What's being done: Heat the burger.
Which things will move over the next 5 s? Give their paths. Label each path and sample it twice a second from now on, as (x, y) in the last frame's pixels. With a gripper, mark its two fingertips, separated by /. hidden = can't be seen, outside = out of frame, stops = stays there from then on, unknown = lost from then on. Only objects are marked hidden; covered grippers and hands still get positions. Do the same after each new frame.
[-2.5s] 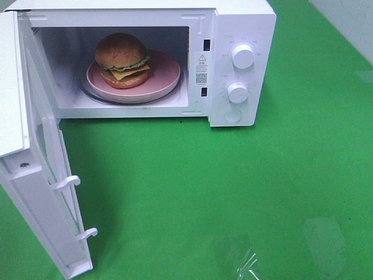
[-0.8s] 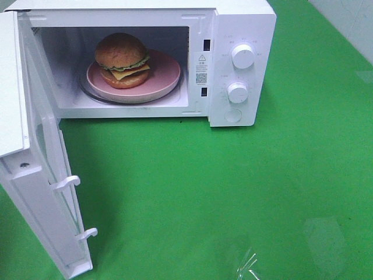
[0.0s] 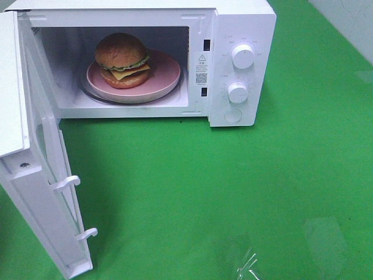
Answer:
white microwave door: (36, 141) (36, 141) (43, 137) (77, 118) (107, 98) (117, 80) (117, 73) stops
left gripper: outside outside outside outside (97, 110)/(86, 82) (141, 85)/(126, 65) (189, 76)/(171, 57) (210, 74)/(191, 55) (218, 82)/(193, 63) (214, 112)/(199, 90) (185, 178)/(144, 159)

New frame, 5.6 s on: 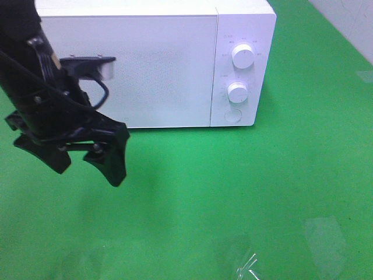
left gripper: (117, 184)/(61, 171) (11, 134)/(0, 120) outside outside outside outside outside outside outside outside outside

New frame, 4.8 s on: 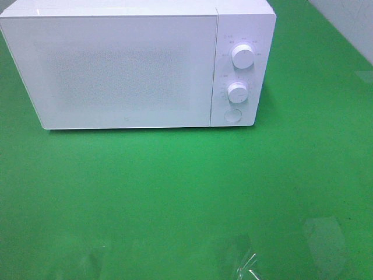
right gripper: outside outside (342, 59)/(347, 48) (308, 83)/(314, 63) (265, 110)/(276, 83) (237, 123)/(253, 97) (221, 125)/(238, 101) (205, 127)/(223, 105) (210, 114)/(234, 99) (215, 100)/(246, 94) (215, 93)/(250, 91)

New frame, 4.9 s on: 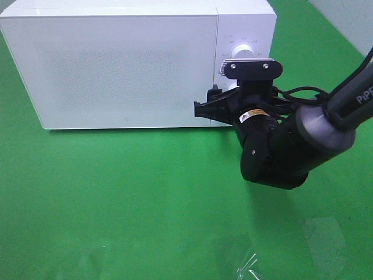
right gripper: (214, 93)/(251, 91) (219, 93)/(249, 92) (224, 93)/(248, 92) (228, 92)/(246, 93) (231, 89)/(243, 97) (234, 86)/(240, 100) (236, 83)/(238, 103) (236, 83)/(238, 103) (231, 81)/(231, 114) (218, 92)/(221, 137) (209, 113)/(230, 140)

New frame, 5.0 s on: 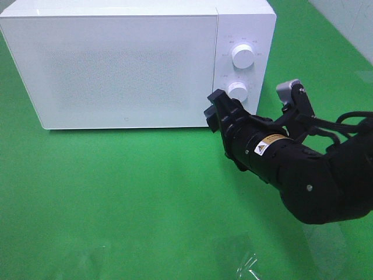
right gripper: (209, 113)/(230, 140) (202, 143)/(221, 130) (238, 182)/(248, 157) (304, 199)/(322, 172) outside outside outside outside outside (366, 80)/(372, 68) (332, 60)/(339, 49)

